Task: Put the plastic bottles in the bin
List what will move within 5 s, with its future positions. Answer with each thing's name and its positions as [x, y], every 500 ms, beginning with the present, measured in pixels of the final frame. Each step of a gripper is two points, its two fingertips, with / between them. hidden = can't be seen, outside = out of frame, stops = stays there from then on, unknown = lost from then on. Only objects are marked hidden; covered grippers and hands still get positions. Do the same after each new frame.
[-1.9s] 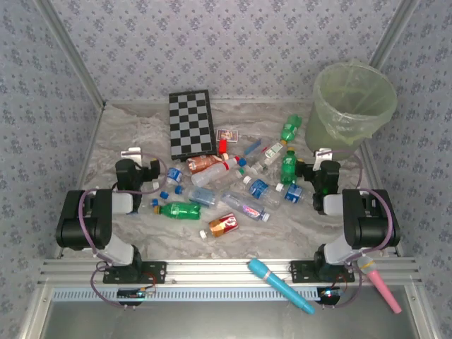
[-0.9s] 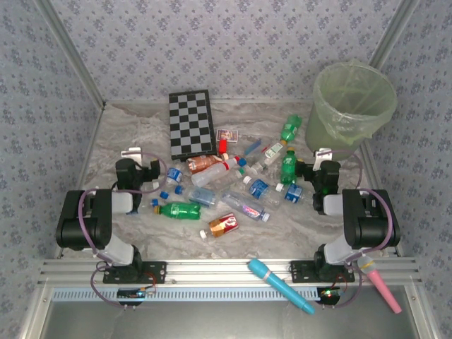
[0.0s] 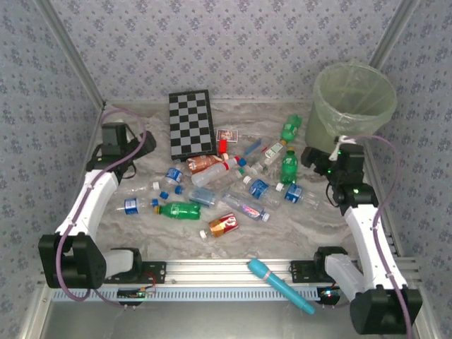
clear bottle with pink label: [244, 206] [244, 206] [244, 206] [245, 205] [247, 202] [250, 199] [265, 178] [299, 131] [317, 113] [332, 103] [346, 92]
robot's left gripper: [124, 151]/[147, 139] [156, 160]/[181, 156] [146, 170]/[171, 165] [142, 175]/[168, 169] [140, 175]/[166, 169] [140, 175]/[166, 170] [142, 169]/[168, 164] [158, 150]/[183, 145] [169, 141]/[193, 138] [177, 139]/[202, 138] [175, 138]/[200, 138]
robot's right gripper: [308, 151]/[333, 160] [247, 191]/[269, 177] [231, 206]/[242, 194] [230, 206]/[240, 195] [230, 208]/[240, 196] [231, 205]/[239, 195] [239, 176]/[250, 168] [284, 119]/[299, 118] [348, 68]/[364, 73] [368, 61]/[383, 68] [354, 78]/[368, 85]

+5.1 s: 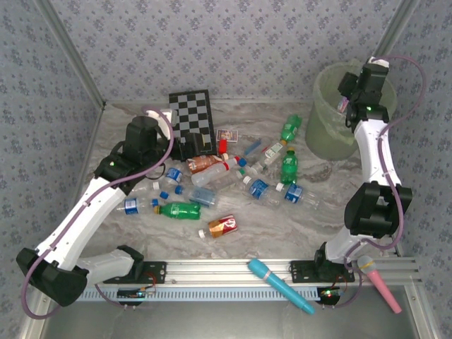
amber bottle with red label: [220, 227] [220, 227] [220, 227] [220, 227] [220, 227] [220, 227] [220, 227] [218, 227] [238, 194] [280, 153] [329, 109]
robot's left gripper: [175, 137]/[199, 137] [171, 137]/[197, 136] [165, 152]/[191, 150] [149, 173]/[176, 170] [139, 189]/[166, 184] [131, 195]/[158, 189] [130, 196]/[157, 190] [130, 195]/[157, 189] [139, 184]/[166, 179] [163, 160]/[189, 157] [185, 136]/[209, 134]
robot's right gripper: [351, 79]/[367, 86] [337, 79]/[365, 87] [291, 90]/[321, 89] [238, 151]/[260, 132] [218, 208]/[229, 184] [218, 231]/[223, 207] [220, 238]/[222, 216] [220, 234]/[222, 218] [227, 197]/[235, 184] [269, 152]/[284, 146] [326, 107]/[343, 109]

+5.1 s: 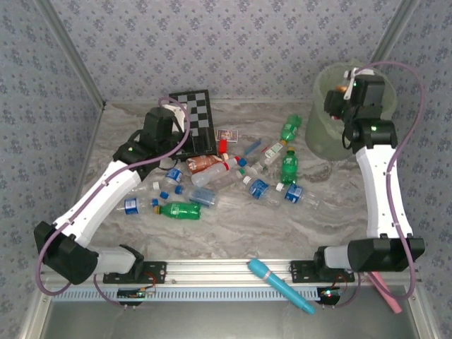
amber bottle with red label: [340, 100] [353, 77] [342, 85] hidden hidden hidden hidden hidden hidden hidden hidden
clear bottle with blue label: [263, 192] [263, 192] [263, 192] [263, 192] [263, 192] [263, 192] [263, 192] [263, 192] [262, 193] [262, 186] [272, 153]
robot's left gripper: [187, 134]/[211, 134] [189, 133]/[213, 134] [185, 130]/[210, 131] [181, 129]/[207, 130] [177, 133]/[203, 134] [176, 150]/[201, 152] [174, 155]/[199, 157] [174, 159]/[198, 162] [173, 160]/[198, 163] [174, 161]/[199, 163] [180, 147]/[204, 150]
robot's right gripper: [334, 97]/[352, 100] [351, 75]/[367, 81] [338, 83]/[353, 89] [329, 78]/[355, 88] [313, 79]/[342, 85] [267, 127]/[295, 120] [253, 175]/[272, 163] [252, 195]/[270, 182] [251, 202]/[266, 189] [253, 199]/[265, 189] [260, 160]/[275, 153]

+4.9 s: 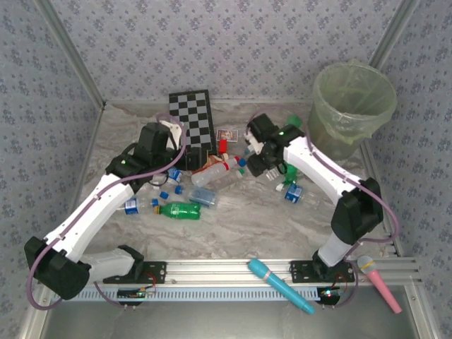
clear bottle with blue label: [264, 164] [305, 115] [351, 83] [366, 75] [369, 85] hidden hidden hidden hidden hidden hidden
robot's left gripper: [178, 151]/[203, 154] [185, 135]/[210, 137] [192, 126]/[215, 129] [194, 131]/[216, 133] [191, 133]/[214, 134] [191, 133]/[213, 134] [188, 136]/[211, 136] [171, 155]/[195, 151] [165, 170]/[188, 162] [173, 170]/[196, 163] [170, 169]/[193, 165]
robot's right gripper: [256, 169]/[271, 161] [294, 116]/[312, 115] [345, 75]/[365, 80] [364, 68]/[383, 74] [366, 79]/[384, 83] [361, 85]/[390, 90] [343, 80]/[375, 84] [288, 113]/[317, 109] [273, 152]/[299, 147] [253, 164]/[274, 168] [237, 169]/[253, 181]

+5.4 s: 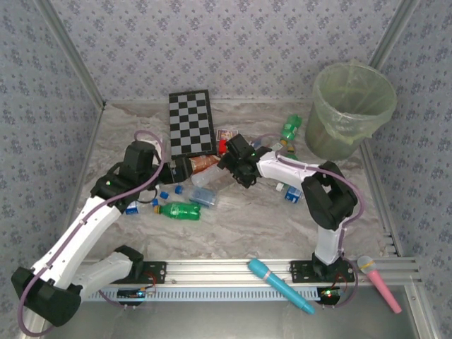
clear bottle with green cap: [226, 181] [230, 185] [231, 186] [232, 186] [270, 155] [308, 124] [341, 102] [360, 92] hidden hidden hidden
robot's left gripper: [163, 169]/[188, 165] [162, 173]/[187, 169] [163, 172]/[187, 168] [166, 170]/[190, 167] [173, 151]/[197, 148] [181, 134]/[205, 133] [185, 135]/[209, 135] [191, 136]/[213, 139] [190, 136]/[213, 138] [185, 134]/[209, 135] [164, 149]/[189, 144]
robot's right gripper: [224, 167]/[240, 180] [230, 177]/[247, 187] [239, 186]/[257, 192] [234, 183]/[249, 186] [248, 148]/[263, 151] [304, 107]/[320, 112] [356, 75]/[372, 83] [363, 76]/[378, 82] [361, 78]/[389, 89] [345, 71]/[376, 80] [292, 97]/[321, 98]

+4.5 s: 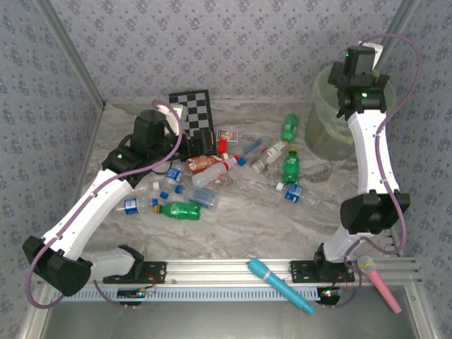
frosted bottle with red cap: [214, 172] [214, 172] [214, 172] [214, 172] [214, 173] [214, 174] [213, 166] [228, 145] [280, 116] [327, 98] [361, 90]
robot's left gripper: [184, 134]/[209, 135] [164, 150]/[189, 145] [157, 163]/[181, 156] [155, 168]/[180, 162] [150, 173]/[175, 167] [149, 175]/[174, 168] [150, 174]/[175, 167] [158, 162]/[182, 156] [184, 144]/[207, 144] [191, 142]/[214, 143] [192, 142]/[215, 143]
robot's right gripper: [344, 71]/[375, 80] [291, 98]/[321, 99] [243, 130]/[267, 131] [229, 152]/[243, 160] [219, 163]/[230, 173] [217, 165]/[226, 175] [218, 161]/[226, 168] [227, 129]/[237, 134] [287, 96]/[299, 101] [357, 72]/[372, 77] [372, 70]/[387, 73]

